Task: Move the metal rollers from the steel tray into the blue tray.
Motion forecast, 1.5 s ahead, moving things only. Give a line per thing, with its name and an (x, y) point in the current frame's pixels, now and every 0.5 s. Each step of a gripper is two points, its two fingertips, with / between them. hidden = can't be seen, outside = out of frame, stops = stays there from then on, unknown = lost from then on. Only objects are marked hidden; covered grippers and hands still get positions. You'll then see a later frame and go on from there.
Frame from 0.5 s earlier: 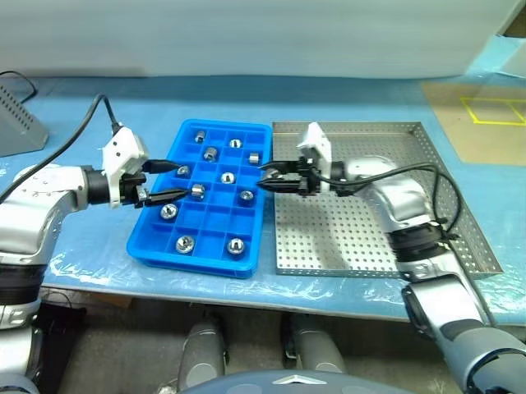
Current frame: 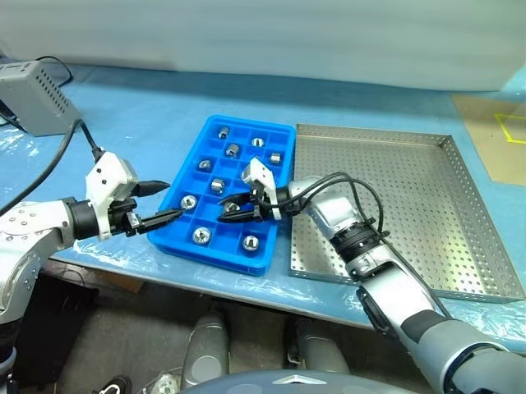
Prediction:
metal roller: (231, 209) (233, 212) (232, 216) (213, 218)
left gripper: (171, 185)/(184, 211) (174, 180)/(190, 204) (226, 152)/(242, 171) (248, 157)/(261, 175)
right gripper: (219, 202)/(217, 218) (223, 194)/(220, 219) (313, 147)/(298, 166) (339, 163)/(318, 176)

